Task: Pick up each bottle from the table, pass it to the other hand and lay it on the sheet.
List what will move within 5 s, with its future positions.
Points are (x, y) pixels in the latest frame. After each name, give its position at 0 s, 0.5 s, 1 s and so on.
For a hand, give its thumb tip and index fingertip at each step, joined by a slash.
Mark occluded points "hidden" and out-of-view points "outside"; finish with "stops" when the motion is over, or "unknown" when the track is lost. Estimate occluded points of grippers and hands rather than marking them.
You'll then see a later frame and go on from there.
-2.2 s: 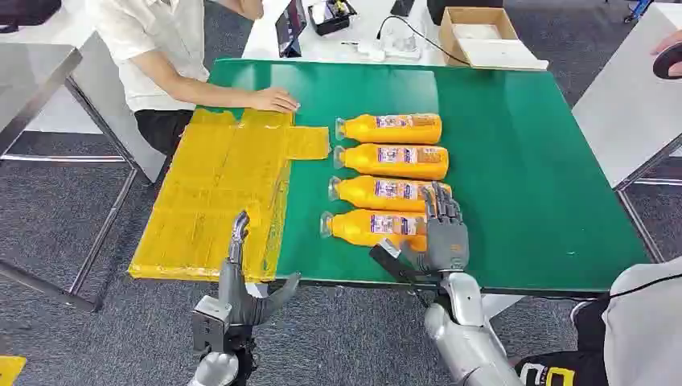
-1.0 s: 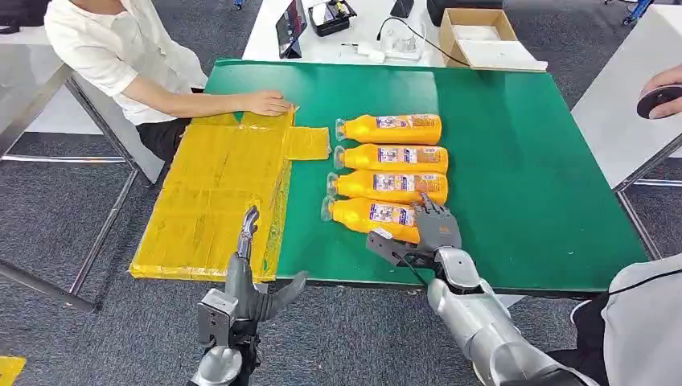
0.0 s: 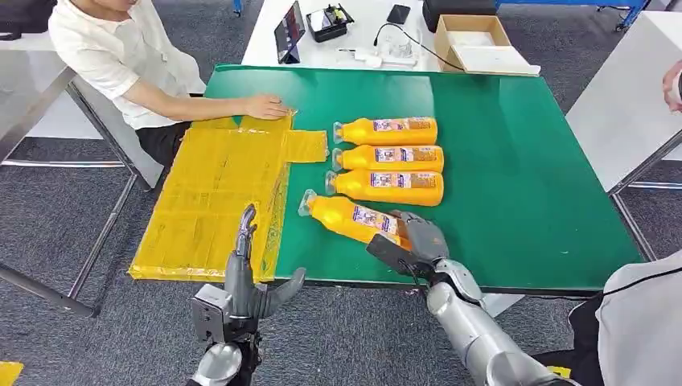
orange detergent bottle: (364, 223) (361, 219) (318, 236) (286, 255) (276, 255) (271, 250) (251, 232) (230, 205) (237, 204) (236, 208) (235, 218)
white and black handheld scanner: (679, 90) hidden hidden hidden hidden hidden hidden (618, 175) (567, 180) (615, 151) hidden
left robot hand: (303, 269)/(253, 205) (303, 272)/(264, 218) (306, 276)/(277, 230) (302, 273)/(280, 216) (294, 264)/(276, 213) (287, 255)/(270, 214) (272, 234)/(243, 201) (256, 214)/(225, 180) (261, 218)/(255, 180) (266, 218)/(256, 185) (280, 233)/(279, 188)
right robot hand: (382, 243)/(394, 212) (379, 260)/(394, 220) (342, 276)/(353, 229) (315, 295)/(323, 241) (306, 302)/(317, 238) (301, 307)/(317, 231) (309, 305)/(317, 222) (321, 299)/(307, 216) (310, 304)/(285, 217) (302, 306)/(277, 219) (302, 305)/(276, 220)
human hand (seated person's right hand) on the left: (280, 99)/(289, 110) (283, 96)/(293, 106) (282, 86)/(296, 96) (209, 75)/(213, 85) (188, 82)/(188, 92) (184, 93)/(184, 102) (180, 111)/(181, 122) (177, 127)/(180, 142) (168, 130)/(171, 144) (188, 124)/(195, 136) (215, 126)/(225, 137)
middle human hand (seated person's left hand): outside (202, 9)/(195, 2) (231, 9)/(227, 1) outside outside outside outside outside outside outside outside
human hand with red bracelet on the right: (673, 109)/(664, 86) outside outside outside outside outside outside (594, 146)/(577, 149) (542, 150)/(522, 158) (593, 123)/(574, 130) (650, 89)/(633, 94)

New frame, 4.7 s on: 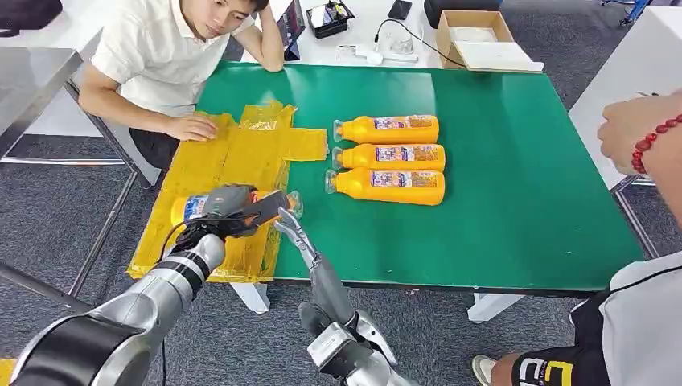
orange detergent bottle: (233, 210) (235, 223) (235, 223) (235, 223) (236, 220) (239, 158) (257, 104) stops
orange detergent bottle: (388, 186) (388, 186) (391, 189) (396, 209) (401, 236) (401, 235) (401, 236) (402, 227) stops
white and black handheld scanner: (641, 133) hidden hidden hidden hidden (680, 69) (656, 63) (643, 77) (625, 87) (609, 103) (595, 126)
left robot hand: (266, 220)/(255, 187) (290, 242)/(295, 189) (283, 207)/(273, 163) (283, 194)/(254, 150) (269, 221)/(217, 170) (234, 248)/(166, 198) (227, 247)/(151, 198) (237, 248)/(167, 193) (255, 252)/(197, 195) (270, 253)/(221, 196) (279, 251)/(235, 193)
right robot hand: (302, 306)/(277, 219) (303, 305)/(276, 221) (309, 311)/(285, 225) (308, 324)/(296, 229) (333, 314)/(347, 228) (403, 274)/(421, 219) (420, 259)/(442, 205) (418, 245)/(450, 197) (414, 244)/(444, 199) (409, 243)/(439, 200) (407, 241)/(432, 201)
human hand (seated person's right hand) on the left: (208, 118)/(217, 130) (221, 131)/(230, 142) (297, 162)/(301, 176) (346, 196)/(343, 215) (319, 214)/(311, 236) (277, 154)/(264, 172) (291, 94)/(281, 112) (295, 143)/(290, 154) (291, 145)/(287, 156) (281, 142)/(276, 153) (229, 123)/(224, 134)
human hand with red bracelet on the right: (622, 108)/(603, 113) (668, 77)/(653, 81) outside outside outside (680, 82)/(667, 50) (645, 75)/(627, 55) (630, 91)/(608, 72) (614, 103)/(592, 85) (600, 119)/(579, 102) (590, 141)/(571, 126)

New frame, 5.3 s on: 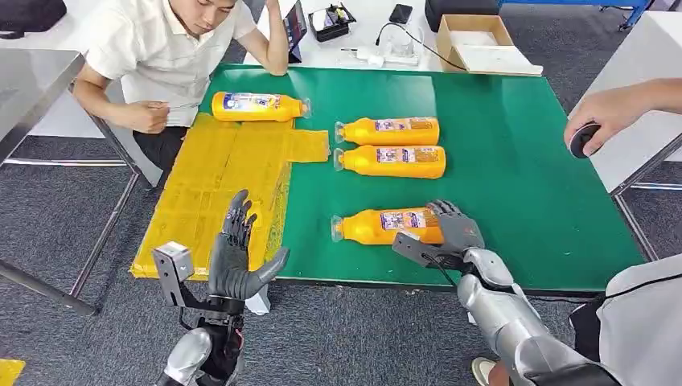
orange detergent bottle: (397, 226) (391, 225) (384, 224) (376, 219) (351, 224) (319, 235) (287, 247) (279, 246) (280, 247) (279, 244) (256, 218)
white and black handheld scanner: (587, 139) (615, 125) hidden hidden hidden hidden hidden hidden hidden hidden hidden
left robot hand: (286, 248)/(245, 191) (293, 246)/(254, 187) (289, 248)/(249, 192) (285, 254)/(245, 204) (289, 261)/(249, 213) (298, 268)/(258, 219) (307, 275)/(266, 226) (294, 270)/(275, 211) (295, 272)/(268, 215) (296, 269)/(255, 217) (277, 239)/(234, 193)
right robot hand: (409, 240)/(428, 205) (417, 242)/(425, 210) (404, 262)/(416, 220) (386, 263)/(406, 222) (361, 270)/(383, 227) (332, 283)/(351, 235) (304, 295)/(320, 243) (295, 294)/(312, 240) (291, 297)/(310, 239) (293, 299)/(311, 236) (311, 288)/(323, 226)
human hand (seated person's right hand) on the left: (167, 106)/(164, 116) (288, 136)/(283, 147) (290, 136)/(286, 147) stops
human hand with red bracelet on the right: (585, 152)/(566, 140) (619, 130)/(593, 132) (668, 120)/(649, 120) outside outside outside outside outside outside outside outside

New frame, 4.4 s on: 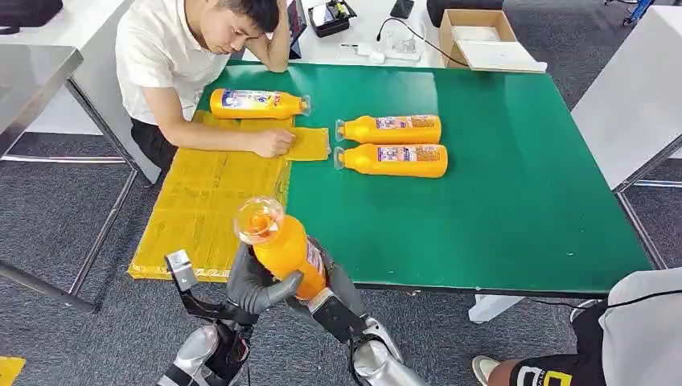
orange detergent bottle: (283, 250) (261, 223) (238, 196) (225, 178) (222, 190) (220, 204) (223, 206) (225, 206) (223, 206) (223, 189) (244, 128)
orange detergent bottle: (392, 160) (392, 160) (392, 160) (392, 160) (392, 160) (394, 162) (399, 169) (397, 200) (393, 242) (394, 235) (394, 230)
white and black handheld scanner: hidden hidden hidden (648, 178) (650, 180) (671, 162) hidden hidden hidden (664, 65) (661, 92)
left robot hand: (299, 275)/(259, 222) (281, 245)/(238, 198) (262, 214)/(218, 173) (250, 196)/(227, 154) (249, 206)/(243, 169) (259, 219)/(253, 182) (276, 227)/(273, 174) (264, 235)/(247, 178) (238, 247)/(199, 192) (263, 264)/(219, 198) (269, 262)/(229, 194)
right robot hand: (290, 301)/(309, 238) (307, 290)/(321, 228) (324, 280)/(332, 219) (322, 273)/(330, 210) (273, 286)/(304, 211) (270, 288)/(298, 214) (296, 284)/(299, 216) (329, 285)/(341, 220) (376, 280)/(416, 217) (438, 250)/(468, 196) (431, 248)/(461, 200)
human hand (seated person's right hand) on the left: (293, 134)/(290, 145) (293, 134)/(290, 145) (293, 134)/(290, 145) (293, 135)/(290, 145) (294, 135)/(290, 145) (307, 143)/(303, 154) (341, 161)/(336, 178) (351, 187)/(344, 210) (327, 209)/(319, 235) (265, 175)/(263, 200) (278, 131)/(271, 149)
human hand with red bracelet on the right: outside outside outside (608, 134)/(589, 141) (608, 144)/(589, 151) (648, 127)/(631, 133) outside outside outside (657, 80)/(636, 58) (654, 108)/(628, 86)

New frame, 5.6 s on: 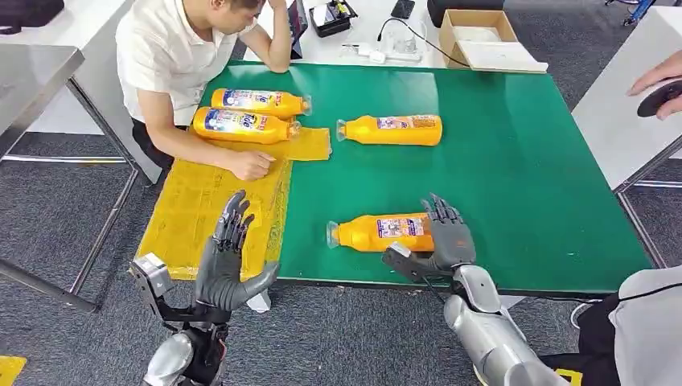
orange detergent bottle: (394, 231) (394, 227) (393, 220) (385, 221) (356, 225) (323, 225) (294, 229) (267, 244) (266, 241) (264, 240) (249, 232)
white and black handheld scanner: (663, 98) (641, 106) (627, 114) (673, 98) hidden hidden hidden hidden hidden hidden hidden
left robot hand: (276, 263)/(243, 191) (281, 262)/(249, 191) (285, 258)/(254, 189) (282, 258)/(249, 190) (286, 264)/(254, 201) (291, 268)/(257, 197) (289, 255)/(256, 189) (294, 251)/(265, 197) (290, 252)/(265, 197) (288, 252)/(275, 208) (277, 244)/(244, 213)
right robot hand: (401, 251)/(423, 200) (403, 244)/(423, 204) (412, 235)/(428, 207) (408, 248)/(419, 212) (376, 262)/(390, 219) (341, 266)/(356, 222) (313, 275)/(329, 228) (292, 287)/(304, 235) (289, 285)/(302, 232) (287, 286)/(300, 228) (301, 288)/(309, 226)
human hand (seated person's right hand) on the left: (274, 159)/(266, 168) (274, 160)/(267, 169) (275, 161)/(267, 171) (274, 161)/(267, 170) (275, 160)/(267, 169) (274, 159)/(267, 168) (274, 159)/(267, 168) (276, 157)/(270, 167) (303, 142)/(299, 148) (354, 123)/(364, 120) (354, 128)/(366, 129)
human hand with red bracelet on the right: (658, 115)/(630, 92) (636, 122)/(612, 106) (623, 127)/(602, 115) (673, 113)/(651, 103) outside outside outside outside outside outside outside

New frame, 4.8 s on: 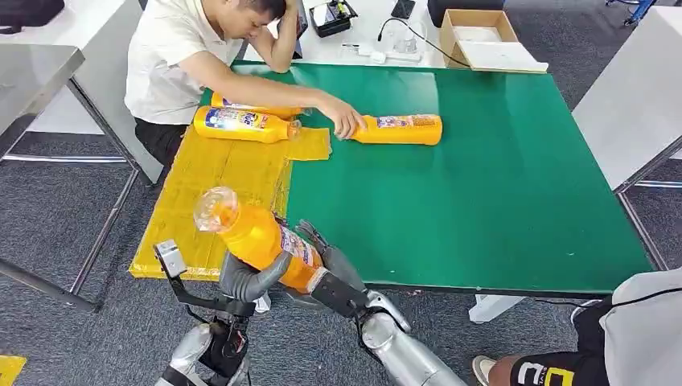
orange detergent bottle: (264, 241) (227, 219) (210, 209) (207, 216) (220, 220) (228, 220) (230, 220) (229, 221) (229, 212) (227, 175) (229, 154)
orange detergent bottle: (390, 130) (391, 131) (391, 131) (393, 131) (395, 143) (398, 179) (400, 228) stops
white and black handheld scanner: hidden hidden (612, 227) (596, 225) (614, 222) (644, 213) hidden hidden hidden (680, 91) (677, 94)
left robot hand: (288, 254)/(276, 214) (260, 229)/(197, 211) (233, 229)/(211, 182) (237, 231)/(221, 191) (249, 232)/(240, 195) (259, 232)/(254, 193) (263, 232)/(259, 187) (256, 230)/(253, 174) (221, 239)/(231, 164) (242, 241)/(213, 160) (254, 244)/(211, 165)
right robot hand: (288, 290)/(298, 224) (322, 285)/(325, 228) (329, 285)/(321, 225) (319, 287)/(307, 226) (313, 288)/(302, 228) (312, 285)/(302, 228) (317, 282)/(309, 226) (332, 275)/(330, 221) (355, 274)/(366, 215) (395, 260)/(415, 201) (408, 250)/(436, 205)
human hand (seated person's right hand) on the left: (354, 128)/(365, 127) (355, 129)/(367, 131) (354, 129)/(364, 131) (356, 129)/(368, 132) (361, 143)/(361, 157) (360, 174)/(353, 196) (354, 209)/(344, 230) (346, 205)/(340, 223) (312, 161)/(318, 174) (263, 152)/(263, 168) (230, 144)/(222, 165)
middle human hand (seated person's left hand): (282, 9)/(277, 0) outside outside outside outside (295, 13)/(290, 0) (297, 13)/(292, 0) (296, 13)/(291, 0) (296, 15)/(290, 0) (291, 15)/(281, 1) (286, 16)/(268, 2)
human hand with red bracelet on the right: outside outside (584, 186)/(564, 189) (563, 189)/(542, 193) (579, 183)/(560, 188) (615, 173)/(597, 177) outside outside outside (680, 106)/(668, 78) (679, 107)/(661, 85)

